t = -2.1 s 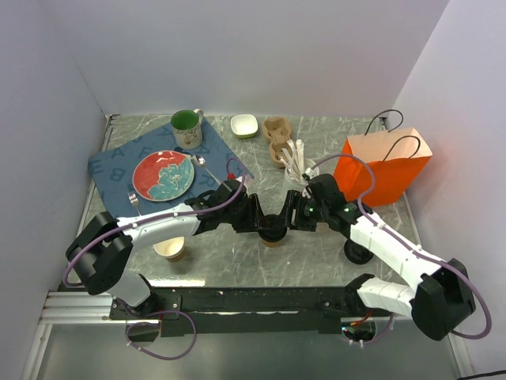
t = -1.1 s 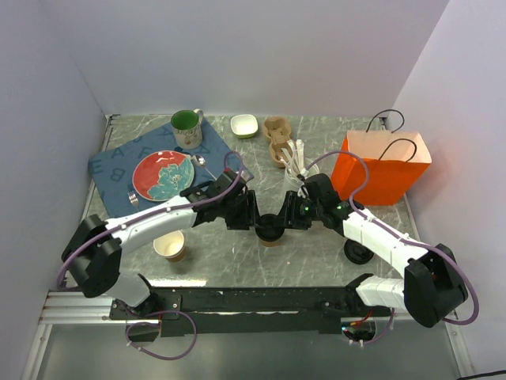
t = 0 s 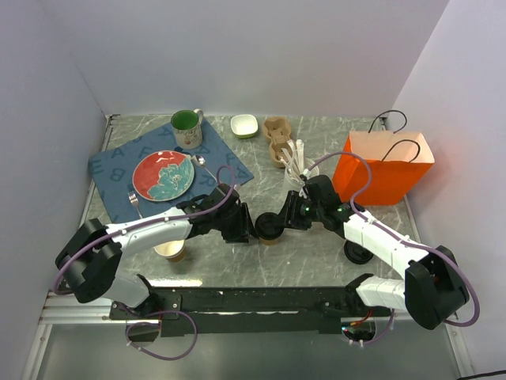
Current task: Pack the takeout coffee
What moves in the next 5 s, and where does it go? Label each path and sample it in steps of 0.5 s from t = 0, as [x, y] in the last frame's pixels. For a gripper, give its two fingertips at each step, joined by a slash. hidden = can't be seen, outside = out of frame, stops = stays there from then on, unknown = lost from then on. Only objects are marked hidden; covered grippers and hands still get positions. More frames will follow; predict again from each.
robot's left gripper: [248, 240]/[257, 238] [249, 235]/[258, 232] [249, 235]/[258, 232] [248, 238]/[257, 235] [241, 229]/[253, 225] [244, 220]/[255, 216] [249, 220]/[258, 217] [248, 219]/[259, 216] [244, 213]/[261, 210] [234, 207]/[257, 204] [210, 191]/[237, 186]
robot's right gripper: [275, 222]/[282, 225] [274, 222]/[282, 224] [275, 222]/[282, 225] [275, 222]/[282, 225] [275, 222]/[283, 224] [275, 221]/[282, 222] [274, 221]/[282, 223] [275, 221]/[282, 223] [273, 219]/[290, 222] [274, 213]/[294, 216] [261, 218]/[286, 213]

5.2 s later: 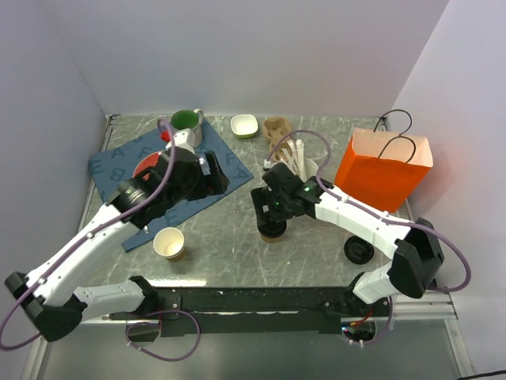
brown coffee cup with black lid: [271, 226] [270, 227] [274, 226] [294, 233] [305, 232] [312, 230] [324, 230] stops
orange paper bag: [383, 170] [383, 170] [383, 170] [383, 170] [383, 170] [383, 170] [383, 170] [383, 170] [383, 170] [384, 171] [375, 160]
robot's left gripper: [199, 186]/[227, 181] [185, 184]/[213, 177] [179, 183]/[207, 176] [180, 181]/[208, 175] [182, 181]/[210, 175] [182, 181]/[211, 175] [182, 181]/[211, 175] [180, 180]/[209, 175] [177, 184]/[206, 178] [184, 183]/[212, 177] [184, 183]/[212, 177]
robot's right gripper: [259, 222]/[284, 215] [260, 227]/[280, 220] [259, 221]/[279, 215] [286, 230]/[307, 228] [297, 229]/[319, 232] [307, 222]/[327, 228] [313, 216]/[339, 223] [324, 157]/[353, 162] [339, 141]/[364, 142] [355, 142]/[360, 142] [361, 130]/[361, 130]

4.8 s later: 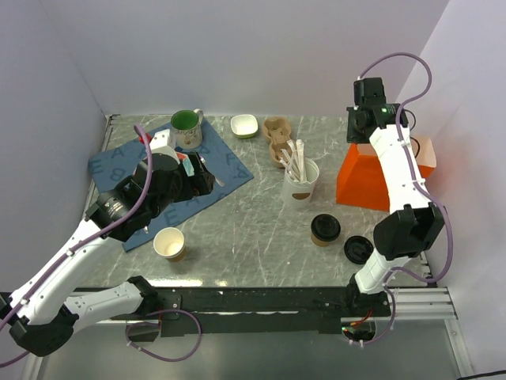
orange paper bag: [384, 171] [363, 147] [347, 95] [268, 86] [237, 157] [239, 214] [236, 223] [243, 238] [252, 237] [252, 234] [250, 227]
robot's left gripper: [184, 183]/[213, 177] [181, 183]/[209, 176] [176, 183]/[205, 176] [158, 180]/[187, 170] [124, 169]/[155, 155] [136, 181]/[167, 169] [145, 185]/[175, 172] [161, 185]/[190, 174] [208, 166]/[232, 174] [229, 181]/[246, 191] [230, 183]/[230, 183]
robot's right gripper: [357, 141]/[357, 141] [366, 115]/[366, 115] [351, 71]/[351, 71] [288, 64]/[288, 64] [256, 136]/[256, 136] [250, 190]/[250, 190] [232, 212]/[236, 207] [242, 217]/[248, 210] [256, 213]/[266, 204] [271, 198]/[283, 190] [287, 136]/[302, 134]

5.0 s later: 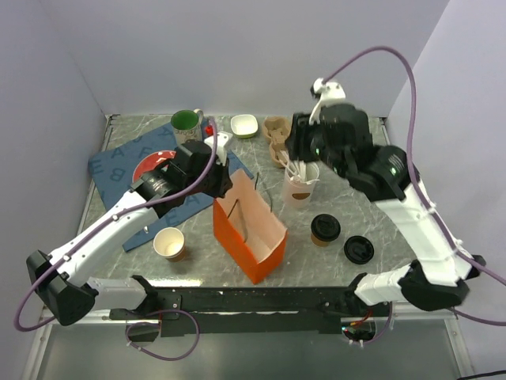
robot's left gripper: [231, 184]/[231, 184] [224, 192]/[224, 192] [227, 189]/[228, 189] [222, 189]/[224, 189] stops
robot's right gripper: [286, 141]/[301, 138] [285, 112]/[306, 113] [285, 125]/[301, 126] [276, 129]/[291, 129] [269, 137]/[284, 136] [271, 137]/[286, 136] [275, 136]/[287, 136] stops

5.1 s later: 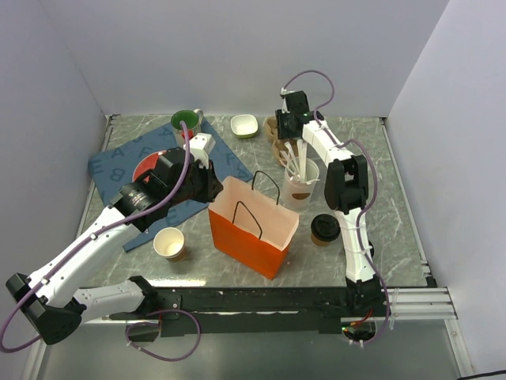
robot's right gripper: [279, 136]/[287, 135] [282, 132]/[289, 132] [283, 136]/[290, 136] [285, 135]/[293, 135] [284, 132]/[294, 132] [283, 128]/[297, 127] [282, 132]/[296, 131] [282, 139]/[295, 138] stops

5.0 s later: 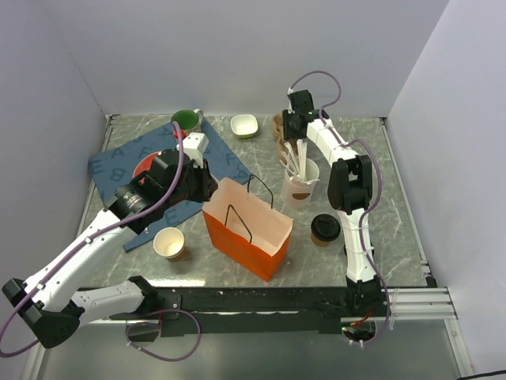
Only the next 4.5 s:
cardboard cup carrier: [287, 139] [288, 133] [293, 93] [262, 86] [244, 136] [240, 157] [236, 161] [232, 161] [229, 159] [228, 158]
robot's left gripper: [214, 184]/[216, 185] [214, 185]/[217, 185] [209, 181]/[224, 183] [198, 177]/[217, 177] [190, 194]/[208, 194] [195, 198]/[210, 198] [202, 198]/[212, 199] [202, 198]/[213, 200] [205, 199]/[210, 200] [209, 200]/[209, 200]
robot's right gripper: [286, 138]/[293, 137] [287, 132]/[294, 131] [288, 103]/[296, 101] [262, 88]/[271, 85] [248, 143]/[254, 140] [242, 163]/[248, 161] [237, 167]/[243, 164] [234, 165]/[241, 163] [231, 163]/[238, 161] [229, 163]/[236, 161]

